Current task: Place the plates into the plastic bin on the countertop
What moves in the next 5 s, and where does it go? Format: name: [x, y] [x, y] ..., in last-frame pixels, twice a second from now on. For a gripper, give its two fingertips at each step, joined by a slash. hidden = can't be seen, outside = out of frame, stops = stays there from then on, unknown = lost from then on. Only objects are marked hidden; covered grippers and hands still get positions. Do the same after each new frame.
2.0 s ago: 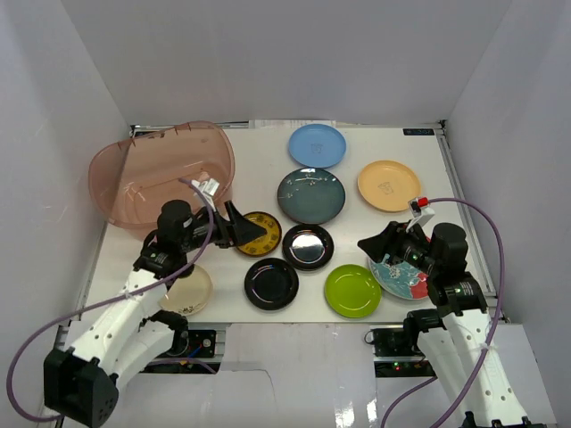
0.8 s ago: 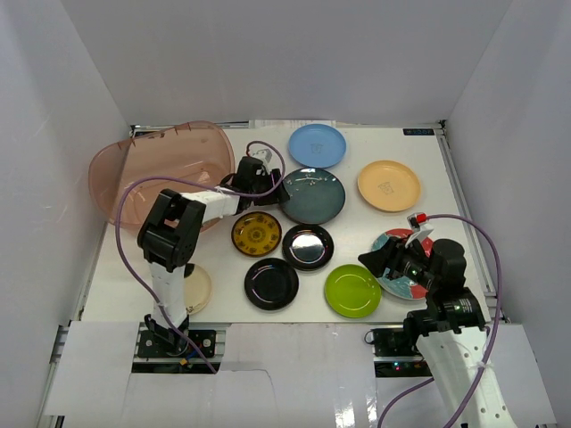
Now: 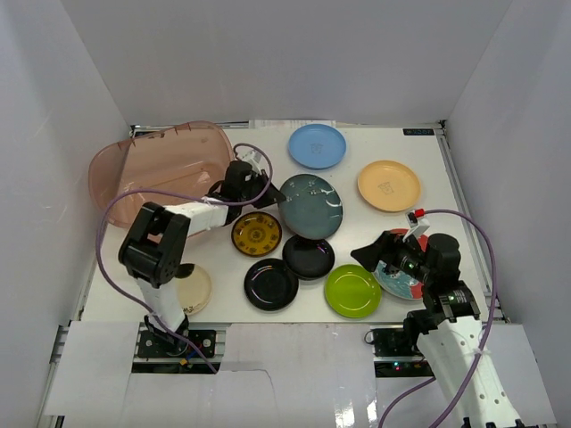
dark teal plate: [310, 207] [237, 134] [194, 170] [187, 194] stops
red and teal floral plate: [406, 264] [406, 264] [406, 264] [406, 264] [406, 264] [406, 264] [406, 264] [404, 262] [395, 249] [393, 237] [396, 227]
robot's left gripper: [285, 196]/[285, 196] [214, 140]/[214, 140] [148, 173]/[148, 173] [158, 203]/[167, 190] [155, 190]/[170, 168] [268, 198]/[286, 202] [286, 265]/[299, 283] [269, 257]/[284, 278] [266, 257]/[282, 279] [266, 258]/[284, 277] [291, 253]/[311, 263]
robot's right gripper: [352, 251]/[371, 251] [352, 251]/[371, 250] [351, 255]/[369, 253] [351, 255]/[369, 253] [352, 259]/[367, 259] [383, 238]/[383, 238] [439, 240]/[460, 264] [427, 260]/[441, 286] [421, 262]/[424, 270] [420, 258]/[420, 259] [428, 236]/[428, 237]

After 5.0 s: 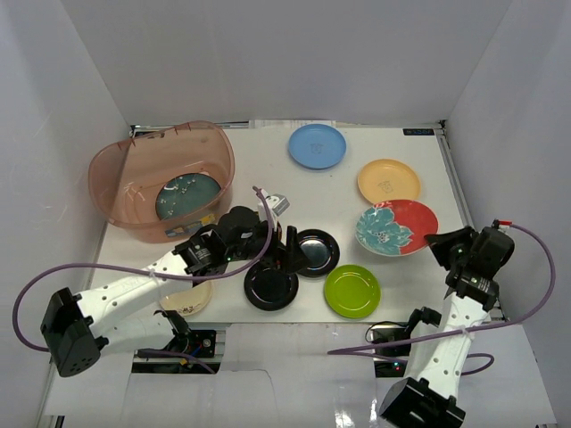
red and teal floral plate: [397, 227] [373, 206] [356, 202] [348, 204] [325, 216] [314, 217] [312, 214] [240, 164] [190, 166] [182, 184] [182, 194]
robot's left gripper: [291, 253]/[312, 263] [300, 222]/[318, 219] [315, 211]/[328, 208] [264, 193]/[277, 182] [284, 202]/[295, 196] [288, 204]/[294, 201] [292, 205]/[292, 205] [237, 168]/[238, 167] [159, 172]/[160, 171] [166, 192]/[170, 186] [163, 204]/[179, 183]
robot's right gripper: [428, 236]/[428, 237] [410, 211]/[410, 211] [391, 208]/[391, 209] [384, 205]/[385, 205] [356, 212]/[356, 212] [347, 206]/[347, 207] [345, 199]/[345, 200] [346, 201]/[357, 203] [328, 231]/[341, 230] [295, 260]/[311, 253] [272, 267]/[288, 260]

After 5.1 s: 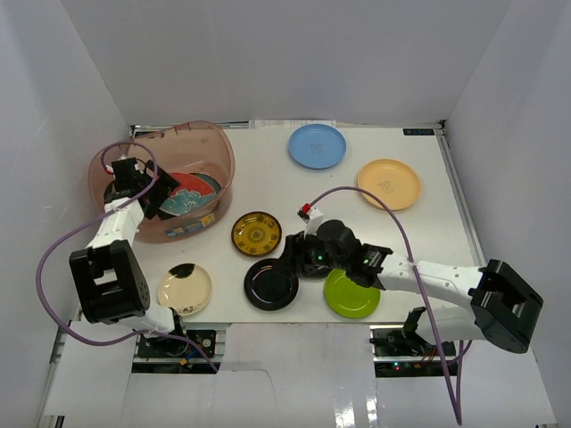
light blue plate: [317, 146] [317, 146] [317, 146] [317, 146] [310, 145] [314, 156] [310, 179] [236, 134] [179, 168] [179, 191] [186, 195]
robot's left gripper: [162, 205]/[179, 184] [150, 212]/[174, 195] [157, 210]/[182, 197] [222, 179]/[249, 176] [262, 204]/[286, 205] [265, 185]/[290, 183] [280, 177]/[280, 177] [215, 138]/[215, 138] [148, 182]/[149, 182] [148, 208]/[157, 197] [149, 205]/[166, 183]
robot's right gripper: [273, 266]/[288, 259] [300, 216]/[302, 216] [329, 192]/[341, 191] [337, 151]/[353, 154] [336, 147]/[336, 147] [345, 155]/[345, 155] [341, 177]/[341, 177] [335, 178]/[350, 179] [347, 181]/[368, 179] [398, 184]/[423, 192] [405, 194]/[419, 204]

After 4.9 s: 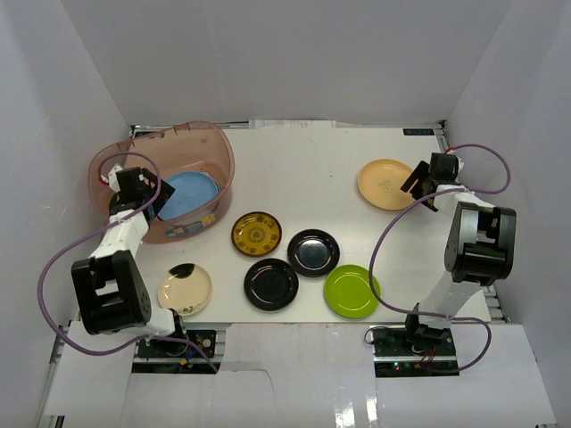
light orange plate: [389, 185] [385, 183] [336, 164] [318, 168] [230, 117] [191, 150] [182, 175] [185, 190] stops
cream plate with dark patch: [185, 289] [185, 289] [185, 289] [185, 289] [185, 289] [185, 289] [185, 289] [185, 289] [190, 290] [196, 291] [240, 263]
robot's left gripper: [151, 212]/[168, 190] [152, 199]/[169, 178] [265, 157]/[286, 153] [290, 177]/[290, 177] [218, 139]/[218, 139] [163, 171]/[163, 171] [162, 196]/[174, 185] [163, 193]/[183, 174] [189, 181]/[210, 170] [209, 199]/[228, 194] [206, 213]/[220, 207]
robot's right gripper: [407, 189]/[426, 201] [409, 196]/[409, 196] [367, 170]/[367, 170] [350, 170]/[350, 171] [332, 191]/[347, 193] [295, 228]/[310, 224] [255, 260]/[269, 251] [226, 274]/[239, 267] [205, 281]/[219, 277] [215, 279]/[215, 279] [289, 230]/[289, 230]

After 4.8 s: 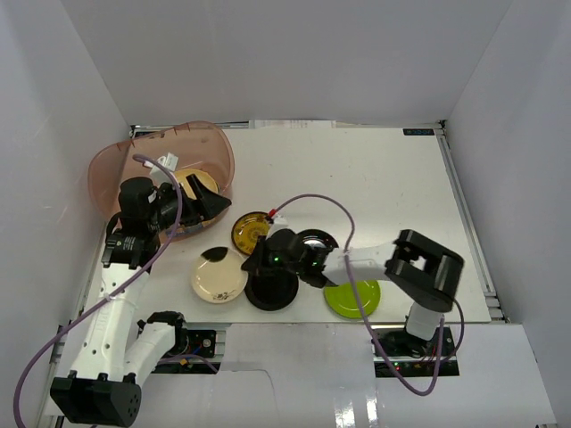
cream plate with dark patch: [219, 275] [263, 252] [307, 229] [329, 214] [338, 201] [333, 204] [289, 203] [230, 183] [193, 168] [185, 192] [186, 198]
yellow patterned plate: [256, 234] [256, 234] [256, 234] [259, 214] [259, 167] [186, 165] [191, 191] [189, 198] [189, 198] [189, 198] hidden
robot's left gripper: [211, 205]/[229, 200] [215, 230]/[225, 223] [235, 252]/[245, 244] [243, 243]/[243, 243] [242, 190]/[242, 190] [169, 182]/[169, 182] [175, 203]/[176, 202] [159, 198]/[176, 179] [187, 152]/[209, 143] [220, 191]/[239, 189] [212, 202]/[228, 200]
robot's right gripper: [243, 264]/[243, 264] [331, 217]/[331, 217] [351, 219]/[351, 219] [352, 221]/[352, 221] [367, 204]/[367, 204] [365, 206]/[365, 206] [313, 201]/[313, 201] [255, 176]/[255, 176] [215, 158]/[215, 158] [189, 180]/[200, 176] [230, 178]/[232, 177]

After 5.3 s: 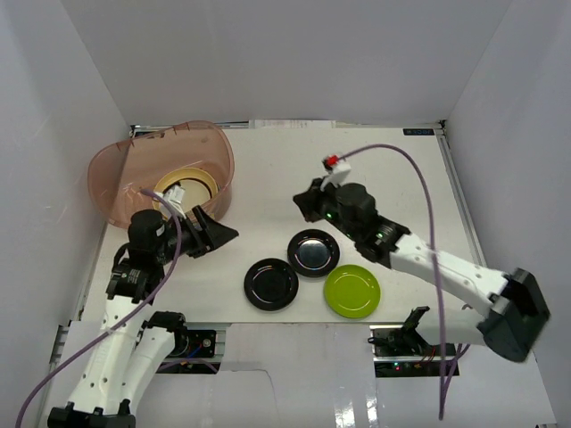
black plate: [271, 284] [271, 284] [273, 284] [274, 279] [225, 206] [193, 184] [187, 197] [187, 197] [187, 197] hidden hidden
black plate: [313, 252] [313, 252] [314, 252] [319, 246] [318, 236] [318, 232] stops
lime green plate: [352, 291] [352, 291] [352, 291] [339, 295] [333, 293] [324, 276] [286, 240] [201, 165] [189, 190] [186, 197] [186, 197]
robot's left gripper: [223, 238]/[237, 232] [236, 277]/[249, 270] [244, 283]/[259, 277] [252, 276]/[252, 276] [235, 204]/[235, 204] [162, 186]/[162, 186] [156, 199]/[175, 182] [167, 147]/[192, 139] [187, 153]/[212, 149] [228, 169]/[248, 164] [281, 232]/[300, 230]
robot's right gripper: [293, 197]/[293, 197] [352, 260]/[361, 260] [363, 261]/[383, 269] [357, 281]/[362, 285] [356, 289]/[356, 289] [352, 277]/[352, 277] [319, 230]/[319, 230] [230, 156]/[230, 156] [201, 165]/[207, 165] [253, 157]/[253, 157] [356, 244]/[356, 244]

